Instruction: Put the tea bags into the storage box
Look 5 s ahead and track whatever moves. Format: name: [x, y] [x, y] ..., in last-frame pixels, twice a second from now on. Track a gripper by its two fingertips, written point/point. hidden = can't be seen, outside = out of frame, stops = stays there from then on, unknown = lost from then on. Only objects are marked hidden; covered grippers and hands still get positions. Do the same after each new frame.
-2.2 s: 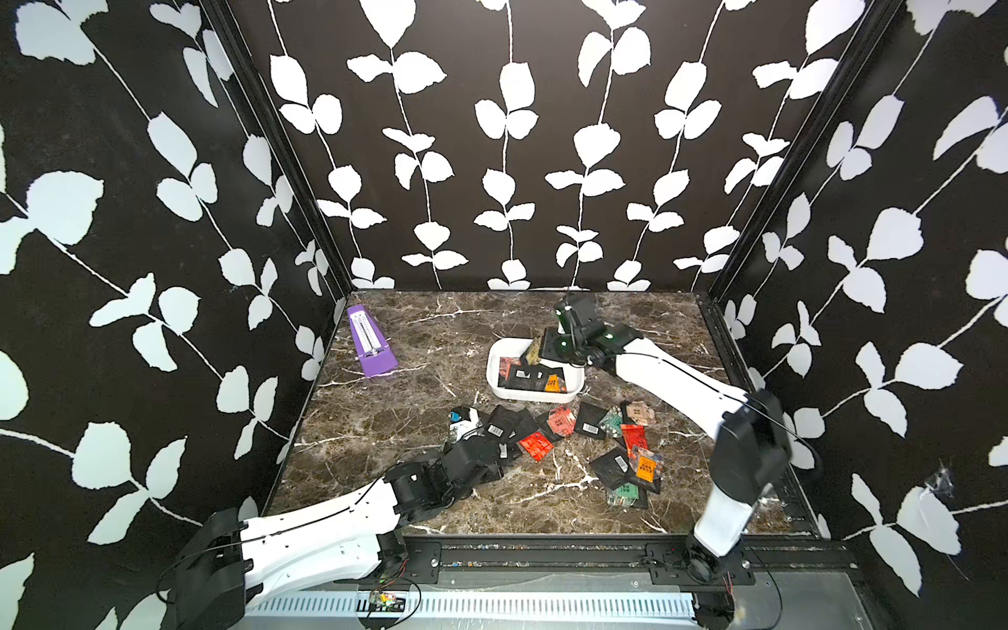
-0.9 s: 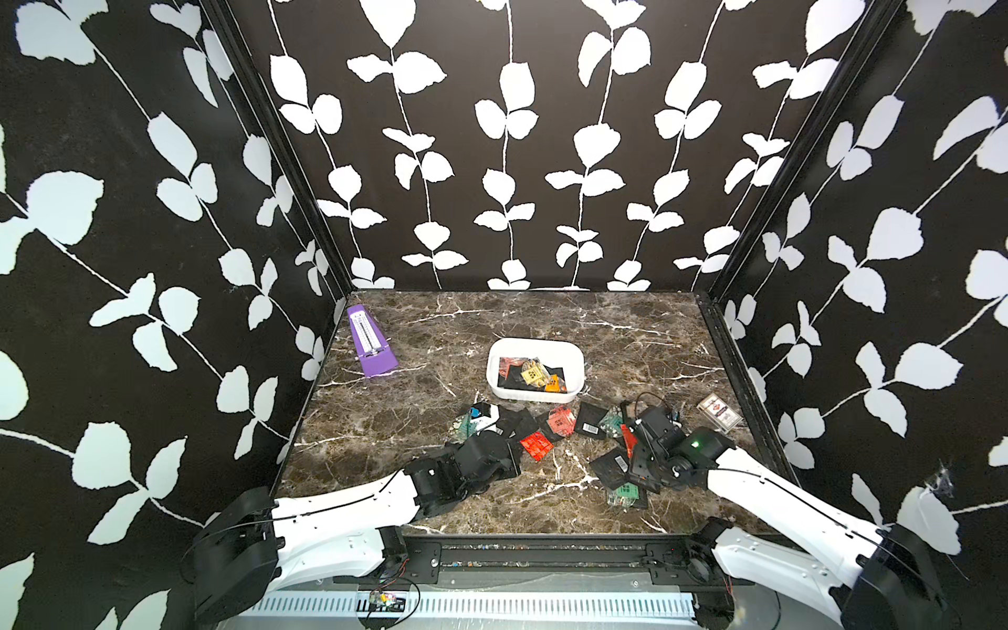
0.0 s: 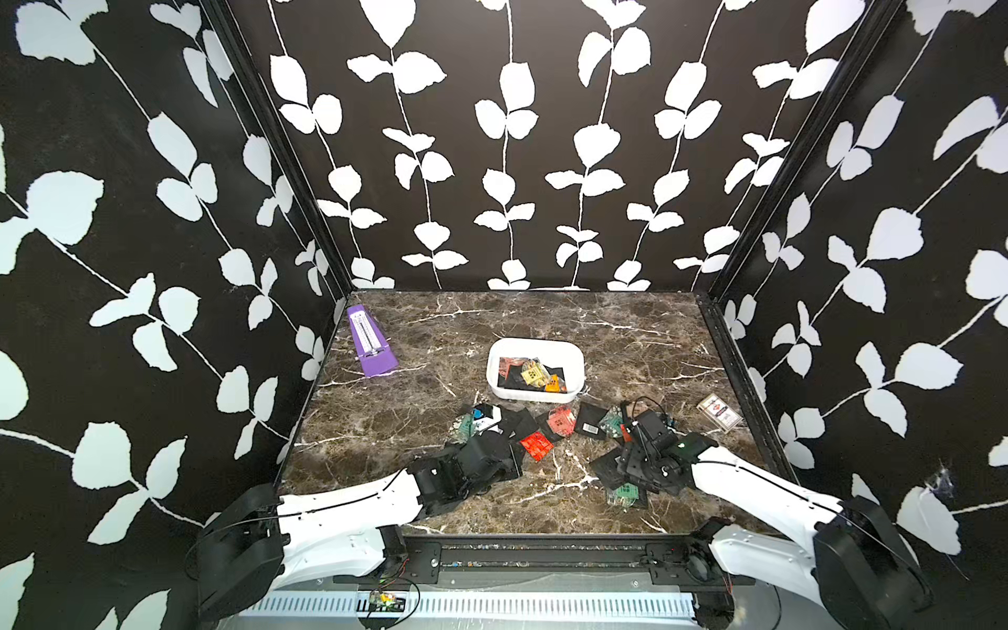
robot's left gripper: [522, 450]/[525, 449] [522, 450]/[524, 450] [522, 450]/[525, 450] [517, 448]/[519, 448] [506, 451]/[508, 451] [505, 453]/[508, 452] [506, 453]/[509, 452] [537, 450]/[539, 449] [597, 463]/[597, 463] [609, 471]/[609, 471] [599, 465]/[600, 465]
robot's right gripper: [625, 461]/[658, 477] [627, 460]/[650, 471] [633, 464]/[645, 470] [634, 457]/[643, 462] [580, 375]/[588, 378] [543, 360]/[554, 362] [540, 345]/[564, 351] [604, 393]/[628, 399] [631, 459]/[648, 468] [623, 462]/[638, 472] [623, 465]/[638, 475]

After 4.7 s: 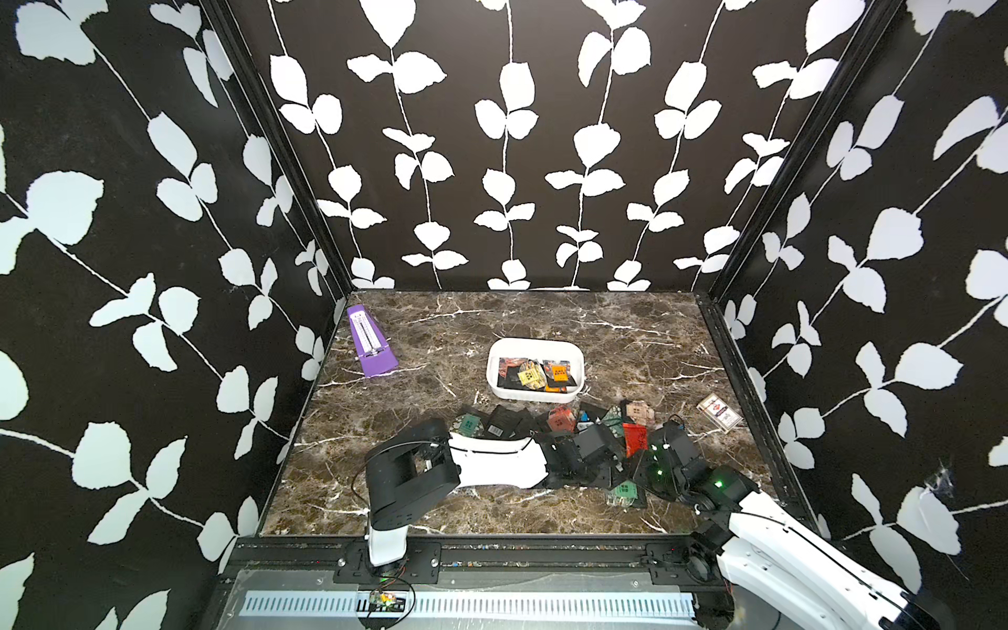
black tea bag: [608, 468] [608, 468] [608, 468] [608, 468] [608, 467] [608, 465] [603, 431] [578, 380] [541, 354] [523, 373] [523, 373]
robot's left gripper: [606, 469]/[606, 469] [600, 466]/[600, 466] [599, 468]/[599, 468] [598, 469]/[598, 469] [598, 469]/[598, 469] [595, 470]/[595, 470] [576, 441]/[581, 442] [510, 435]/[522, 435] [499, 446]/[513, 445] [526, 445]/[537, 444] [597, 458]/[599, 458]
robot's right gripper: [623, 463]/[638, 473] [623, 465]/[637, 474] [621, 465]/[634, 473] [620, 468]/[633, 477] [621, 468]/[626, 472] [622, 467]/[622, 467] [620, 431]/[620, 431] [584, 371]/[584, 371] [547, 348]/[553, 351] [592, 366]/[607, 372] [645, 455]/[662, 464]

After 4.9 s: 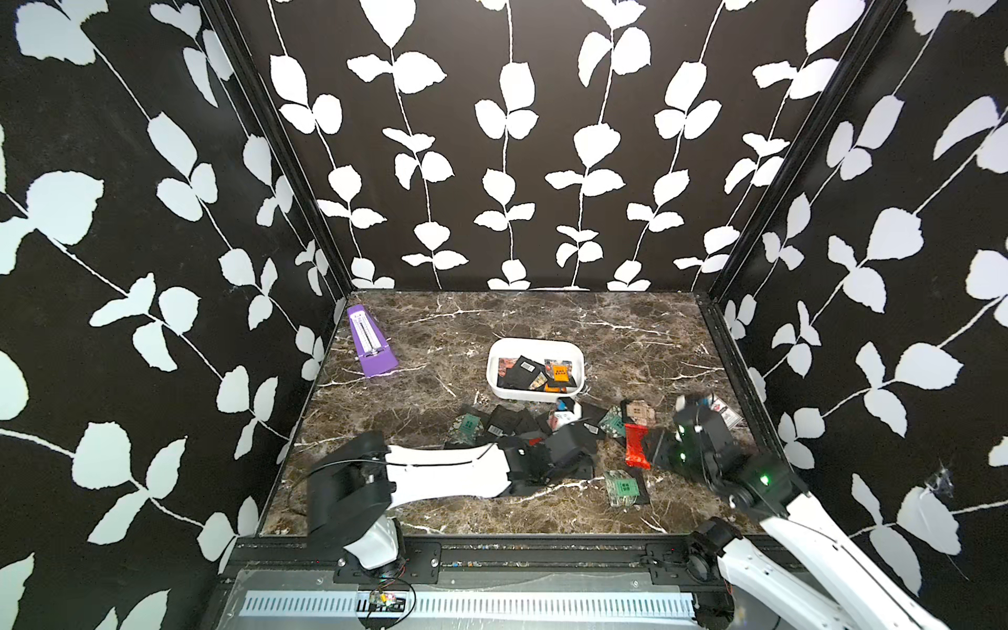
tea bag with green label: [627, 488] [627, 488] [627, 488] [628, 488] [628, 487] [627, 484] [624, 478] [602, 431] [565, 372] [542, 358] [515, 373]
robot's left gripper: [587, 451]/[593, 451] [611, 477]/[611, 477] [615, 478]/[615, 478] [612, 479]/[613, 479] [611, 478]/[611, 478] [609, 475]/[609, 475] [602, 471]/[602, 471] [544, 419]/[551, 418] [488, 428]/[499, 425] [488, 428]/[500, 425] [469, 435]/[484, 431]
robot's right gripper: [641, 439]/[658, 447] [648, 482]/[664, 492] [642, 491]/[659, 501] [637, 490]/[653, 500] [633, 491]/[650, 502] [635, 490]/[640, 493] [638, 488]/[638, 488] [627, 438]/[627, 438] [571, 372]/[571, 372] [545, 358]/[545, 358] [544, 359]/[556, 366]

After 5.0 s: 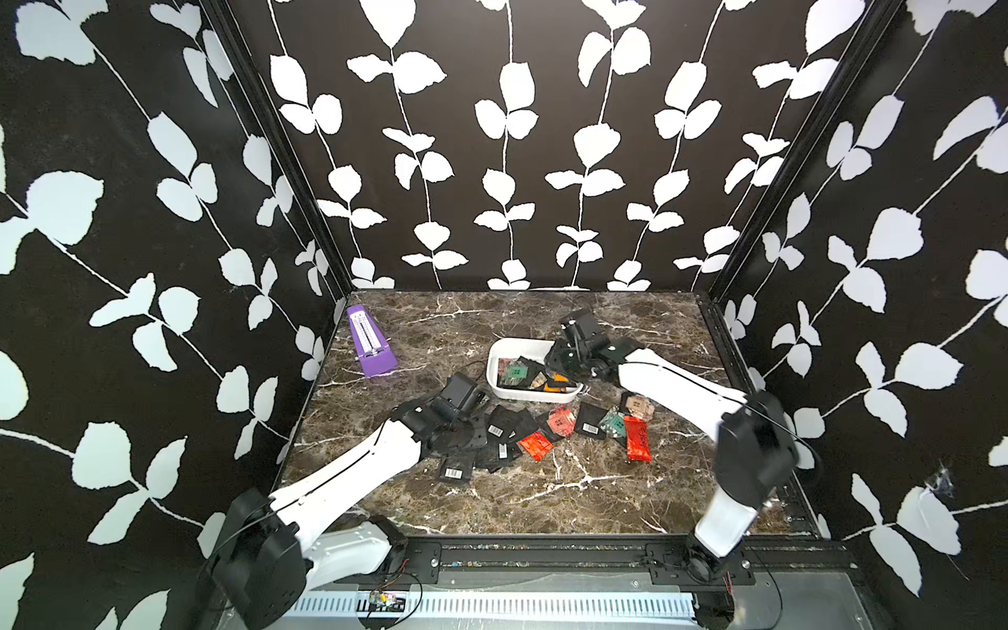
black tea bag: [457, 465] [457, 465] [457, 465] [457, 464] [458, 463] [458, 464] [457, 464] [457, 465] [457, 465] [473, 441] [544, 378]
robot's left gripper: [469, 435]/[484, 431] [453, 441]/[453, 441] [445, 467]/[445, 466] [442, 481]/[442, 481] [445, 473]/[445, 473] [445, 474]/[445, 474] [444, 476]/[444, 475] [444, 475]/[444, 475] [445, 475]/[445, 475] [440, 447]/[445, 444] [444, 432]/[456, 425]
robot's right gripper: [544, 359]/[556, 366] [518, 426]/[532, 430] [483, 447]/[495, 450] [464, 443]/[475, 446] [468, 438]/[478, 441] [470, 444]/[479, 447] [468, 447]/[477, 450] [464, 452]/[473, 454] [466, 454]/[466, 454] [474, 437]/[474, 437] [546, 366]/[546, 366]

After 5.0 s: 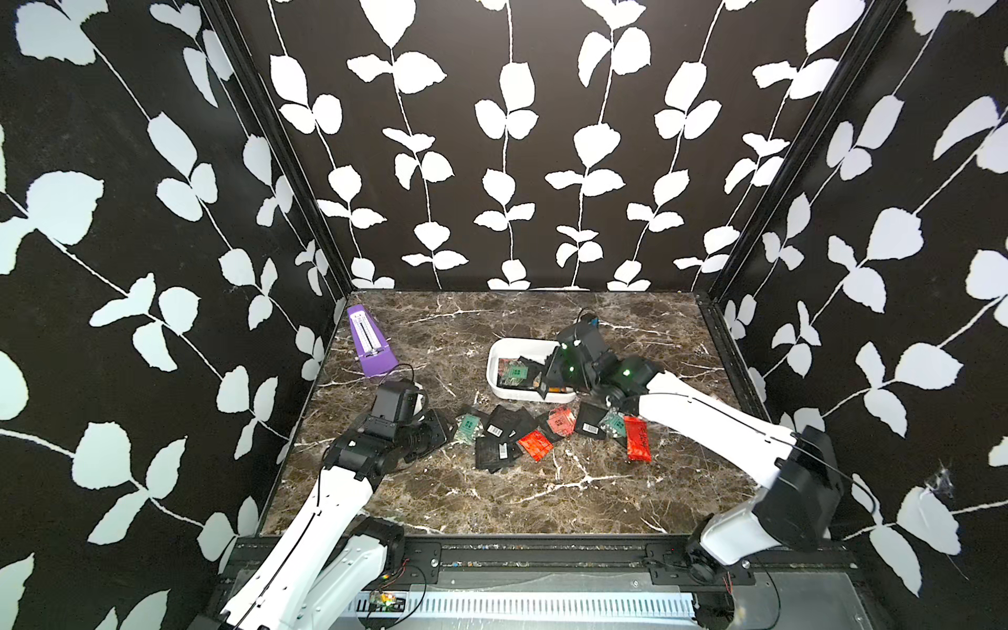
black tea bag: [493, 452] [493, 452] [493, 452] [493, 452] [493, 452] [493, 452] [493, 452] [493, 452] [493, 452] [496, 454] [519, 431]
robot's left gripper: [445, 433]/[457, 425] [456, 437]/[463, 432] [459, 436]/[464, 432] [466, 435]/[467, 434] [484, 441]/[484, 441] [485, 449]/[486, 449] [483, 457]/[483, 457] [483, 458]/[483, 458] [482, 459]/[482, 459] [475, 454]/[475, 454] [470, 438]/[472, 437]
robot's right gripper: [549, 364]/[549, 364] [541, 359]/[541, 359] [538, 350]/[545, 355] [569, 371]/[583, 378] [509, 444]/[521, 448] [510, 452]/[518, 456] [509, 457]/[518, 461] [507, 458]/[515, 462] [506, 460]/[507, 461] [505, 458]/[505, 458] [513, 448]/[513, 448]

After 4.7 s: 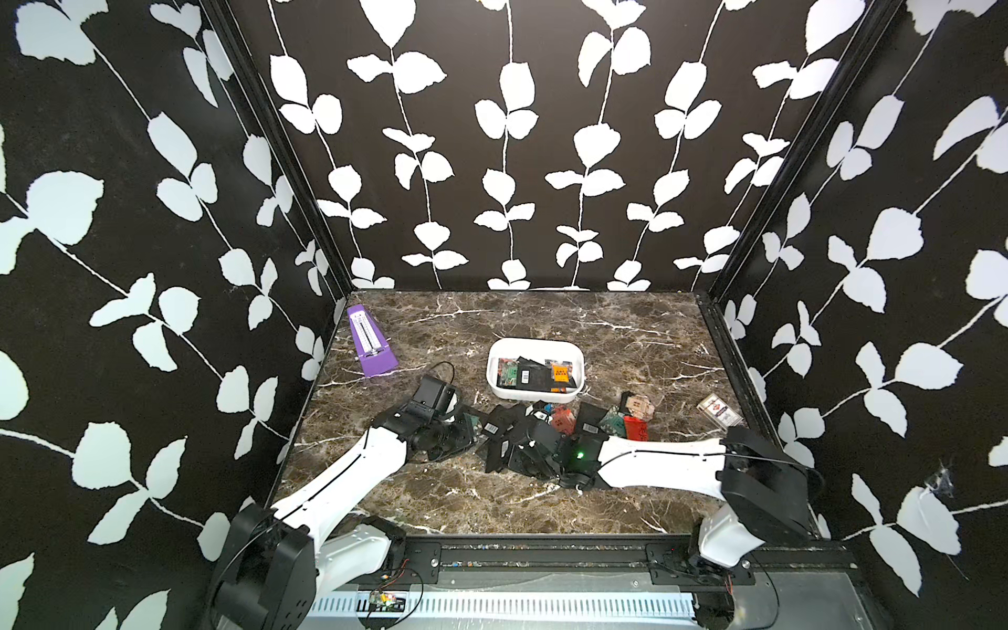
black tea bag: [501, 455] [535, 410] [561, 366] [544, 359] [536, 369] stops
robot's left gripper: [474, 442]/[474, 442] [468, 437]/[475, 434] [465, 439]/[480, 432] [463, 443]/[478, 436] [469, 440]/[477, 435] [496, 434]/[500, 433] [511, 435]/[512, 434] stops
robot's right gripper: [505, 456]/[505, 456] [536, 434]/[536, 434] [555, 364]/[555, 364] [529, 354]/[530, 354] [577, 348]/[593, 356] [592, 430]/[607, 440] [551, 449]/[565, 460] [548, 450]/[557, 458] [540, 446]/[546, 452] [547, 448]/[547, 449] [551, 435]/[551, 435]

